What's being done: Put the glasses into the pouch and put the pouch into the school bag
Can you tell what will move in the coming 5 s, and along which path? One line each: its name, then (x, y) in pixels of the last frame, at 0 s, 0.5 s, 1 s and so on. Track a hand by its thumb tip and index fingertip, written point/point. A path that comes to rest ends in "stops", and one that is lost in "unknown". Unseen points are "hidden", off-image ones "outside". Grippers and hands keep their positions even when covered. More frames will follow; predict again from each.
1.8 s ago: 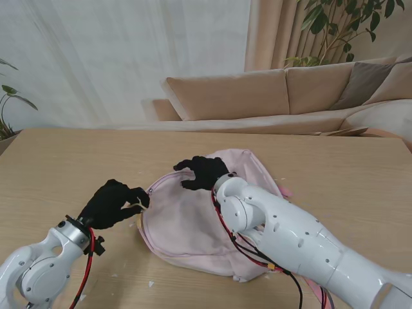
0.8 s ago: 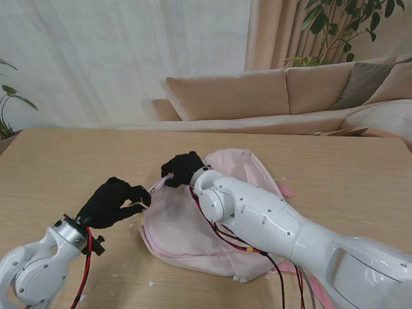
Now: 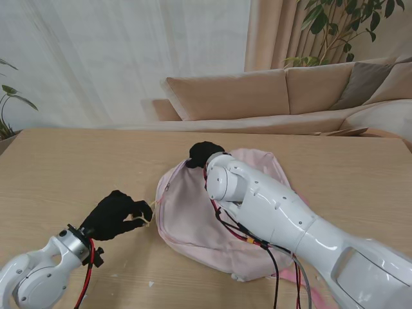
pink school bag: (229, 215) (235, 215) (234, 216) (234, 216) (234, 216) (234, 216) (238, 214) (243, 209) stops
left hand: (144, 222)/(149, 220) (145, 232)/(151, 230) (149, 216)/(154, 214) (150, 215)/(155, 213) (150, 215)/(155, 214) (147, 218)/(153, 216) (147, 218)/(153, 217) (156, 234)/(161, 233) (154, 232)/(160, 230) (154, 225)/(160, 223) (154, 225)/(160, 223)
right hand: (187, 165)/(189, 159) (201, 158)/(204, 153) (197, 171)/(186, 153) (185, 180)/(169, 164) (179, 182)/(162, 171) (176, 177)/(171, 171) (186, 163)/(187, 156) (200, 152)/(203, 145) (205, 154)/(200, 147) (196, 169)/(174, 155) (190, 176)/(167, 166)

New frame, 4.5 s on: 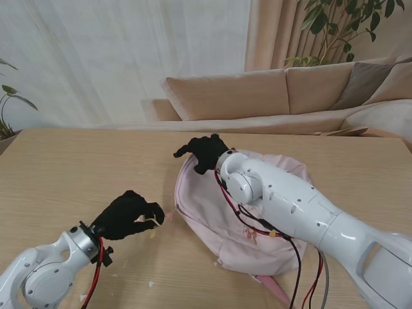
left hand: (154, 225)/(160, 223) (154, 225)/(160, 223) (154, 224)/(160, 223) (153, 225)/(159, 223) (156, 230)/(161, 229) (160, 241)/(165, 242) (158, 249)/(162, 251) (152, 257)/(157, 260) (152, 257)/(157, 260) (154, 245)/(158, 248) (153, 242)/(158, 245)
right hand: (196, 169)/(174, 155) (190, 176)/(167, 166) (188, 184)/(172, 182) (185, 168)/(179, 163) (193, 157)/(192, 151) (201, 152)/(201, 146) (206, 150)/(208, 144) (210, 151)/(212, 145) (214, 150)/(213, 144) (208, 158)/(192, 145) (200, 164)/(185, 156)

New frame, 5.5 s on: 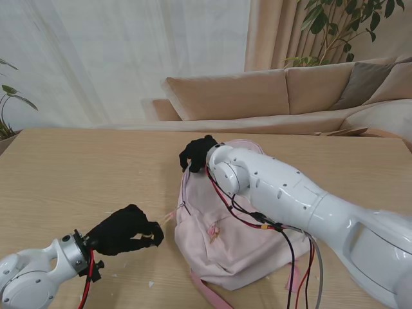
pink school bag: (241, 214) (239, 213) (239, 215) (241, 217) (239, 218) (239, 219) (237, 216) (234, 212) stops
left hand: (153, 241)/(157, 245) (154, 249)/(159, 253) (153, 257)/(157, 261) (154, 261)/(159, 265) (153, 250)/(158, 253) (153, 245)/(158, 248) (153, 244)/(157, 247) (157, 248)/(161, 251) (156, 237)/(162, 234) (154, 220)/(161, 209) (153, 203)/(161, 183)
right hand: (192, 170)/(183, 170) (198, 158)/(196, 153) (205, 154)/(203, 149) (209, 151)/(204, 146) (199, 161)/(183, 155) (192, 178)/(178, 177) (186, 172)/(178, 169) (190, 161)/(185, 155) (192, 156)/(188, 147) (195, 153)/(191, 139) (198, 151)/(193, 131)

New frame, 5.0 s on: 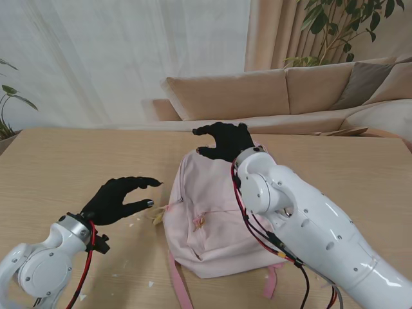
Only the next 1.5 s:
left hand: (153, 203)/(161, 183) (156, 198)/(159, 171) (162, 206)/(161, 177) (169, 209)/(165, 173)
right hand: (198, 151)/(193, 131) (198, 183)/(194, 157) (201, 203)/(198, 173) (203, 201)/(202, 170)

